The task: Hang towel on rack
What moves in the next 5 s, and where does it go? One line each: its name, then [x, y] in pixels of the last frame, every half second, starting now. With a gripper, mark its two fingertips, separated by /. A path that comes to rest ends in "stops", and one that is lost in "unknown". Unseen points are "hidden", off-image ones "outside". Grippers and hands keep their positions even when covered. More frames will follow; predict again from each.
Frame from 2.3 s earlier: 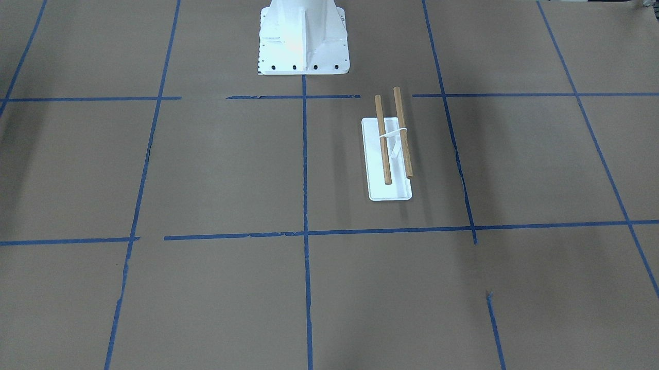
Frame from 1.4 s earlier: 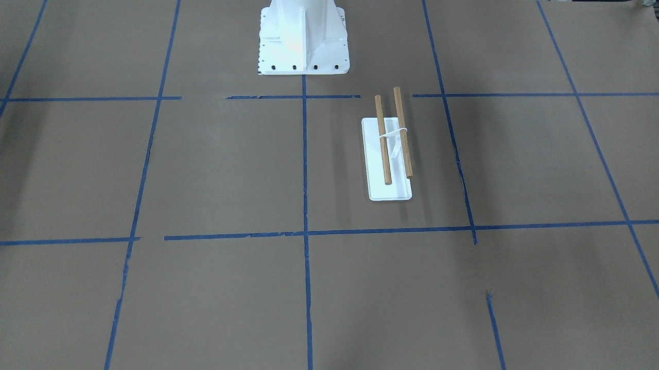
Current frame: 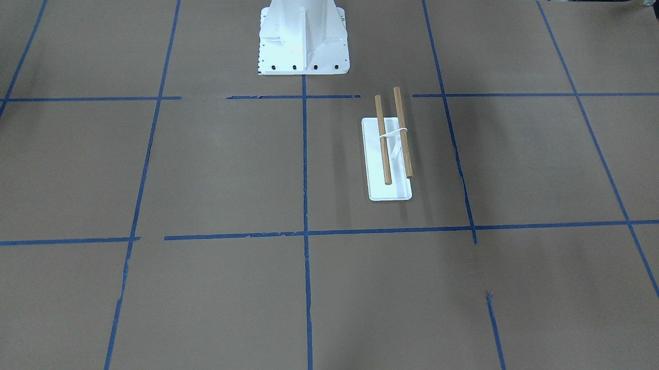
purple towel: hidden hidden hidden hidden hidden hidden hidden hidden hidden [128, 235] [218, 176]
robot's left gripper: outside outside outside outside outside outside outside outside outside/[649, 176] [630, 195]/[596, 181] [563, 194]/[542, 183]
robot's right gripper: outside outside outside outside outside outside outside outside outside [122, 202]/[118, 204] [233, 131]/[230, 133]

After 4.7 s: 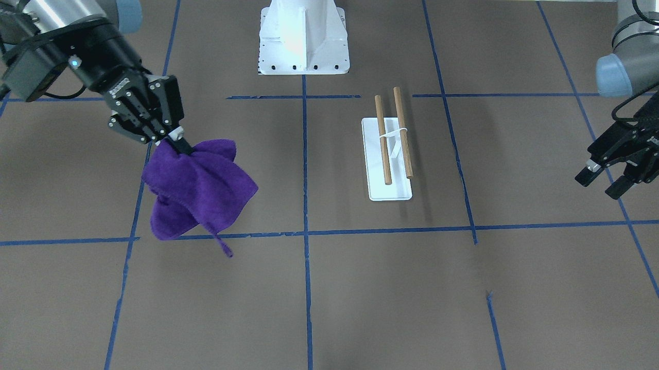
purple towel: [198, 188] [238, 164] [278, 140] [293, 129] [297, 125] [297, 124] [296, 124] [295, 124] [303, 133] [310, 142] [327, 148]
robot's left gripper: [609, 197]/[580, 184] [502, 183]/[485, 174] [412, 154]/[395, 146] [361, 131]/[339, 121] [345, 123]/[323, 113] [337, 119]/[316, 108] [328, 117]/[315, 111] [322, 114]/[320, 113] [321, 114]/[321, 113] [321, 112]/[321, 112] [331, 112]/[331, 111]
robot's right gripper: [187, 158]/[184, 160] [257, 117]/[255, 119] [277, 106]/[274, 108] [286, 96]/[283, 99] [289, 93]/[286, 96] [288, 93]/[286, 96] [287, 93]/[285, 95] [286, 93]/[284, 96] [288, 87]/[280, 96] [293, 65]/[261, 100] [244, 83]/[211, 114]

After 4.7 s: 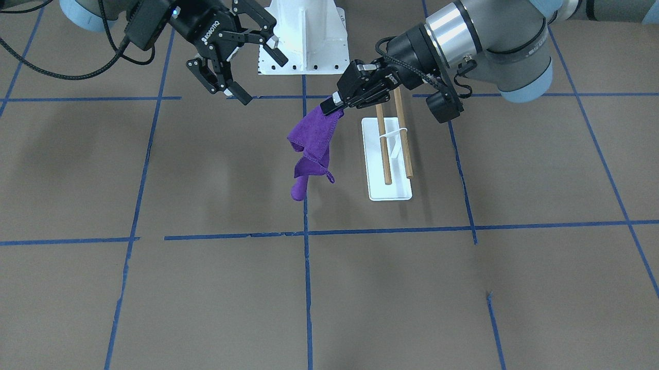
purple towel: [314, 146] [337, 150] [349, 152] [362, 154] [383, 142] [404, 129] [406, 133] [390, 140] stops
robot's left gripper: [323, 112]/[323, 111] [327, 108]/[327, 107] [321, 105]/[320, 105] [356, 119]/[355, 119] [400, 109]/[399, 109] [441, 100]/[440, 99] [461, 108]/[460, 108] [469, 119]/[453, 118] [498, 119]/[459, 117] [571, 136]/[525, 135] [658, 163]/[610, 157]
robot's right gripper: [282, 67]/[249, 102] [188, 112]/[153, 137] [109, 150]/[63, 164] [53, 157]/outside [8, 156]/outside [5, 156]/outside [7, 156]/outside [7, 154]/outside outside outside outside

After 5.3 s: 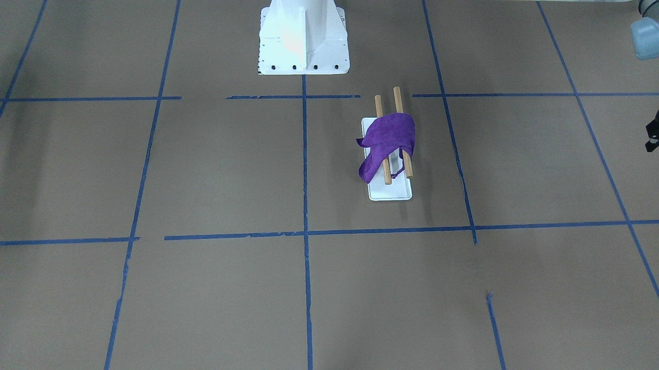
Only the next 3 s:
robot's left gripper: outside/[648, 150] outside outside outside stops

